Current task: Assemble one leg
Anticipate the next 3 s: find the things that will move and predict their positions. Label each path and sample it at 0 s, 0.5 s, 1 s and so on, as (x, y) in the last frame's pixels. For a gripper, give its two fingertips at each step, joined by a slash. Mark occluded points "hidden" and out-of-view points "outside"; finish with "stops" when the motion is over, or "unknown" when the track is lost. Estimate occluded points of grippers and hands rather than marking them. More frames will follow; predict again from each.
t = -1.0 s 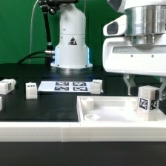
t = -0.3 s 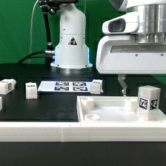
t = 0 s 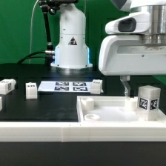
white table leg with markers: (148, 103) (148, 103) (149, 103) (149, 103) (144, 103) (140, 103) (139, 103)
white square tabletop: (116, 111) (116, 111) (116, 111) (117, 111) (114, 110) (111, 109) (111, 110)
gripper: (133, 97)/(165, 96) (138, 98)/(163, 96) (145, 98)/(156, 97) (142, 97)/(157, 98) (138, 97)/(153, 99) (132, 96)/(148, 99) (125, 94)/(156, 101)

